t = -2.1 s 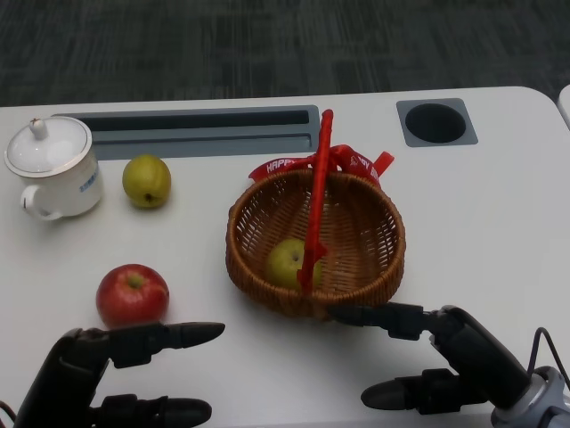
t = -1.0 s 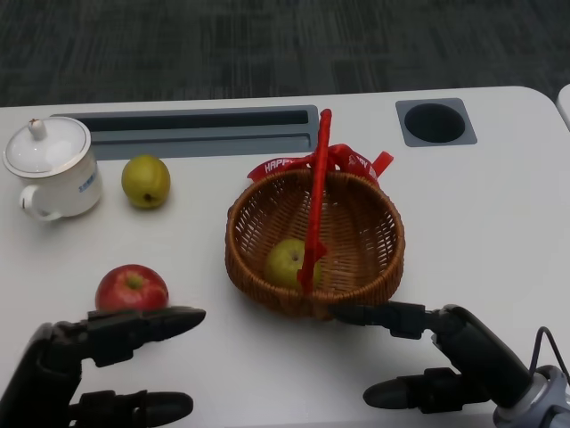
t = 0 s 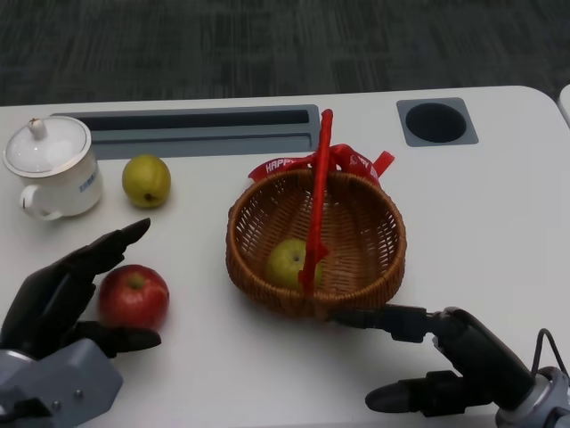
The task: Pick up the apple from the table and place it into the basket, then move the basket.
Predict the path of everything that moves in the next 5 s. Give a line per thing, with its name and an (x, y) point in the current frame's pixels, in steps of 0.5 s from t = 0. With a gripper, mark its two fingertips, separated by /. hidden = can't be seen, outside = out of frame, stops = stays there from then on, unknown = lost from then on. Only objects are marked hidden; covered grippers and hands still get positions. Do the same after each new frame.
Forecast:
red apple: (133, 298) (138, 291) (143, 271) (153, 224) (205, 185) (254, 188) (274, 209) (286, 215) (296, 212) stops
left gripper: (160, 340)/(150, 221) (171, 332)/(158, 226) (181, 310)/(163, 212) (195, 266)/(171, 161) (244, 233)/(226, 118) (286, 239)/(282, 125) (300, 252)/(305, 138) (293, 260)/(301, 130) (277, 269)/(284, 117) (229, 309)/(235, 161) (210, 333)/(223, 202)
right gripper: (366, 401)/(330, 315) (369, 405)/(333, 318) (370, 407)/(334, 320) (370, 409)/(333, 323) (366, 411)/(327, 326) (364, 411)/(324, 327) (364, 414)/(325, 329) (372, 409)/(334, 325) (386, 397)/(350, 314) (424, 365)/(382, 277) (434, 325)/(380, 252)

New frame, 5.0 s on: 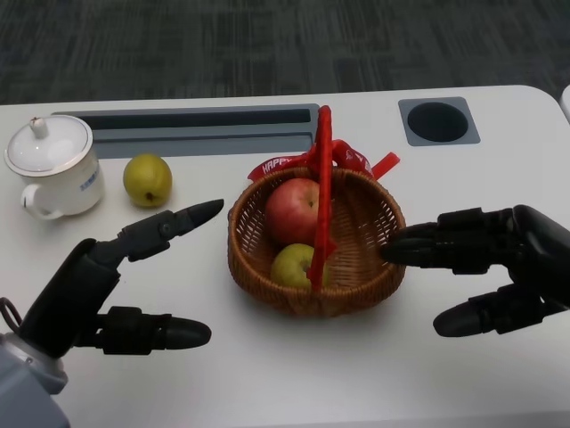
red apple: (297, 211) (297, 211) (297, 211) (297, 211) (308, 210) (323, 208) (351, 198) (415, 175) (465, 167) (504, 159) (491, 153)
wicker basket with red handle: (317, 234) (317, 234) (317, 234) (317, 234) (317, 230) (319, 222) (332, 199) (395, 162) (452, 146) (492, 143) (480, 141)
yellow-green pear: (298, 270) (298, 270) (298, 270) (298, 270) (297, 266) (298, 257) (305, 227) (361, 178) (411, 155) (452, 141) (442, 142)
left gripper: (210, 333)/(223, 202) (209, 342)/(224, 217) (215, 350)/(227, 226) (223, 350)/(232, 229) (224, 348)/(227, 230) (225, 346)/(222, 231) (224, 344)/(218, 236) (216, 385)/(209, 272) (209, 426)/(206, 376) (216, 426)/(216, 411) (216, 426)/(221, 369)
right gripper: (434, 325)/(380, 252) (449, 283)/(375, 232) (431, 259)/(362, 222) (421, 291)/(346, 268) (408, 295)/(343, 273) (397, 296)/(342, 272) (394, 281)/(346, 244) (410, 247)/(379, 203) (427, 217)/(422, 179) (452, 205)/(455, 160) (436, 204)/(434, 146)

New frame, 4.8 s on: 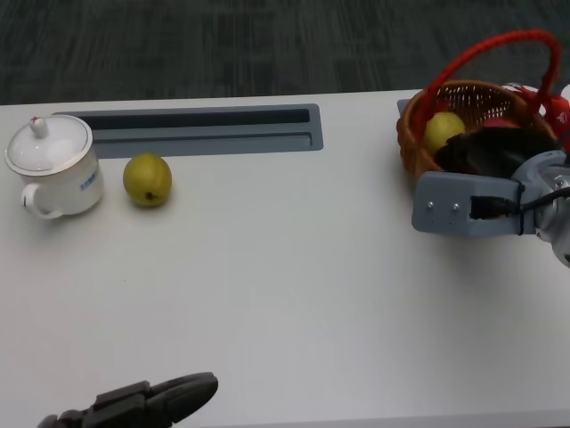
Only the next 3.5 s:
red apple: (494, 147) (486, 161) (491, 167) (497, 169) (494, 172) stops
yellow-green pear: (444, 134) (441, 154) (446, 147) (451, 147) stops
left gripper: (214, 426)/(216, 379) (220, 426)/(227, 354) (231, 426)/(238, 341) (232, 421)/(241, 314) (228, 398)/(239, 291) (218, 385)/(231, 281) (204, 373)/(214, 269) (198, 366)/(208, 266)
right gripper: (444, 206)/(436, 158) (423, 201)/(431, 129) (461, 182)/(463, 116) (500, 193)/(500, 125) (470, 248)/(456, 158) (414, 319)/(376, 222) (363, 366)/(315, 271) (339, 366)/(293, 274)

